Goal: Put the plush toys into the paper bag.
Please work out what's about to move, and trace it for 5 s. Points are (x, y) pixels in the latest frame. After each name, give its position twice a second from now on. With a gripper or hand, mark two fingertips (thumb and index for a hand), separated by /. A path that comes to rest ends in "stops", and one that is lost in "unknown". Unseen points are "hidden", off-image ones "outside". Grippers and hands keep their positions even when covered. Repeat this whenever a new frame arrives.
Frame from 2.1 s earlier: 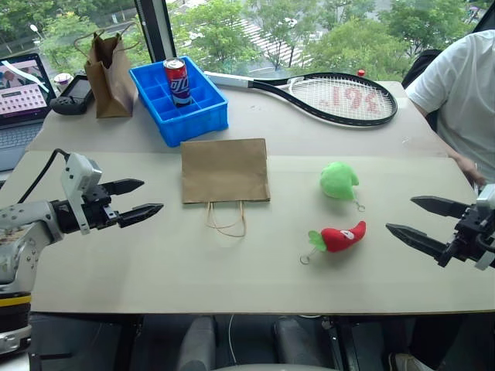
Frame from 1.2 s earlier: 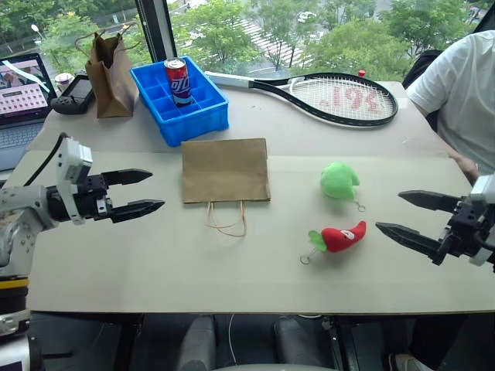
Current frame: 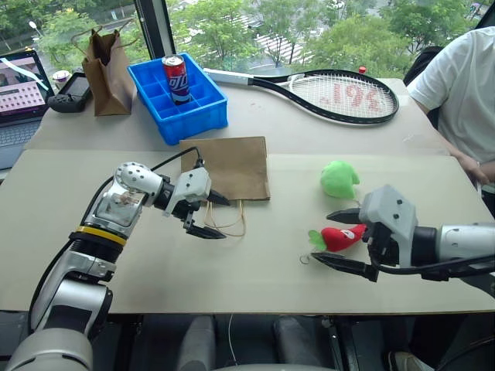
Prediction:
brown paper bag: (225, 172) (225, 172) (234, 172) (243, 177) (242, 176) (243, 181) (244, 185) (239, 176) (244, 171) (255, 166) (255, 165)
left gripper: (230, 203)/(227, 237) (232, 211)/(233, 220) (247, 180)/(248, 183) (264, 167)/(265, 170) (263, 172)/(265, 175) (265, 172)/(267, 175) (267, 147)/(269, 149) (275, 98)/(276, 101) (283, 102)/(283, 105) (281, 117)/(282, 120) (284, 122)/(284, 125)
right gripper: (326, 217)/(310, 254) (326, 215)/(310, 252) (282, 209)/(268, 230) (261, 203)/(259, 206) (254, 199)/(252, 202) (259, 200)/(258, 202) (253, 204)/(251, 206) (251, 205)/(249, 207) (257, 200)/(255, 203) (287, 192)/(282, 201) (359, 208)/(342, 239)

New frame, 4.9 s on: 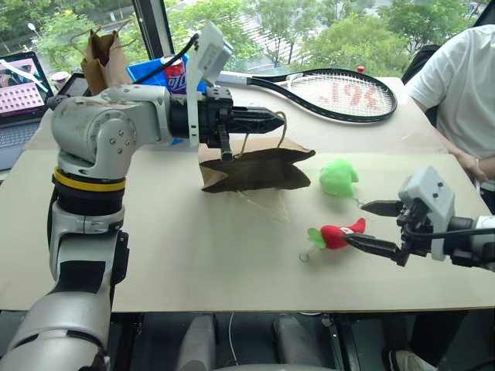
brown paper bag: (254, 165) (259, 169) (261, 175) (262, 180) (262, 179) (254, 181) (231, 173) (221, 180) (226, 186) (229, 188) (229, 189)
red chili plush toy: (338, 238) (338, 237) (347, 218) (339, 203) (289, 209) (265, 205) (253, 181) (245, 186) hidden hidden hidden
left gripper: (284, 119)/(285, 122) (282, 133)/(283, 136) (286, 145)/(286, 148) (290, 150)/(291, 153) (295, 139)/(296, 142) (300, 139)/(301, 141) (299, 133)/(300, 135) (297, 132)/(297, 135) (294, 133)/(295, 136) stops
right gripper: (360, 206)/(341, 237) (356, 214)/(343, 247) (363, 214)/(357, 229) (355, 210)/(353, 216) (303, 215)/(301, 221) (272, 207)/(270, 212) (260, 176)/(255, 185) (257, 174)/(248, 193) (251, 185)/(241, 203) (281, 179)/(260, 196) (351, 162)/(324, 176)

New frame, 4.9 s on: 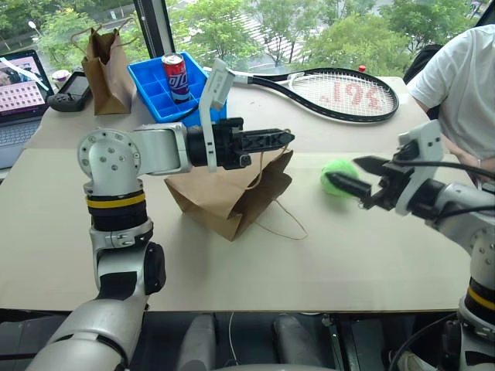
brown paper bag: (229, 189) (230, 189) (231, 185) (234, 182) (237, 180) (242, 181) (243, 181) (243, 181) (245, 171) (253, 165) (267, 164)
green plush toy: (339, 180) (339, 179) (323, 179) (291, 181) (259, 183) (254, 191) (252, 193) (252, 193) (251, 174) (250, 159) (257, 159)
left gripper: (294, 135)/(295, 138) (291, 136)/(292, 138) (297, 126)/(298, 128) (302, 126)/(303, 129) (307, 127)/(308, 129) (307, 129)/(307, 132) (304, 130)/(305, 133) (303, 131)/(303, 134) (286, 114)/(287, 116) (258, 91)/(259, 93) (243, 86)/(244, 89)
right gripper: (353, 160)/(324, 174) (345, 172)/(323, 186) (328, 181)/(323, 187) (297, 182)/(292, 188) (266, 182)/(261, 189) (278, 182)/(259, 189) (312, 235)/(304, 238) (296, 232)/(293, 234) (293, 171)/(290, 174) (288, 105)/(286, 108) (296, 72)/(293, 76)

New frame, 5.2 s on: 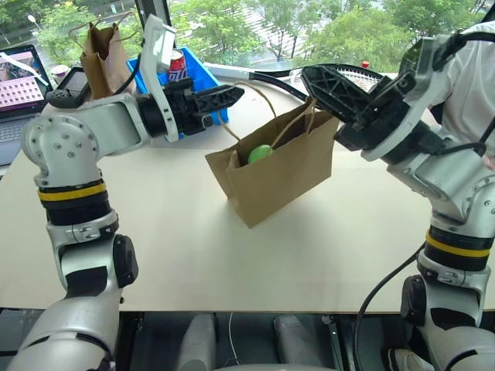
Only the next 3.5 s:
brown paper bag: (273, 162) (263, 168) (265, 172) (267, 171) (266, 167) (265, 164) (270, 185) (275, 206)
green plush toy: (262, 159) (261, 169) (263, 173) (265, 172) hidden hidden hidden hidden
left gripper: (243, 90)/(244, 92) (241, 113)/(242, 115) (224, 135)/(231, 146) (204, 153)/(218, 174) (220, 162)/(239, 181) (233, 169)/(252, 184) (233, 180)/(244, 190) (234, 191)/(237, 197)
right gripper: (305, 67)/(302, 70) (308, 114)/(306, 117) (345, 126)/(328, 128) (367, 142)/(339, 144) (306, 166)/(293, 169) (256, 185)/(254, 188) (302, 196)/(301, 199) (348, 207)/(347, 210)
human hand: (492, 174)/(486, 184) (493, 183)/(490, 196) outside outside outside (490, 174)/(480, 187) stops

